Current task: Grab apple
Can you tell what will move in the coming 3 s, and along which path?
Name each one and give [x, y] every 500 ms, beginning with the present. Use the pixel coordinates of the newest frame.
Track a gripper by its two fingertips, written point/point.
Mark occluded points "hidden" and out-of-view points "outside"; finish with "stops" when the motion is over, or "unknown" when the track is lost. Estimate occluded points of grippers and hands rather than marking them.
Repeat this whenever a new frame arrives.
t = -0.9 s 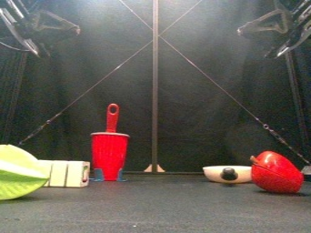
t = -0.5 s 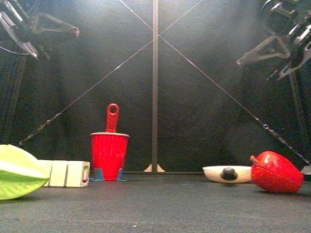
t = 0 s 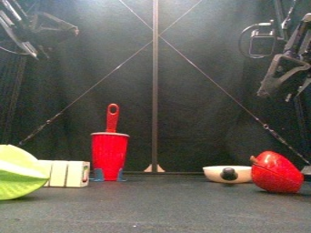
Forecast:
right gripper: [259, 95]/[287, 101] [258, 99]/[278, 101] [264, 102]/[270, 102] [276, 110]/[270, 108] [282, 136]/[274, 137] [282, 159]/[268, 160] [277, 181]/[266, 173]

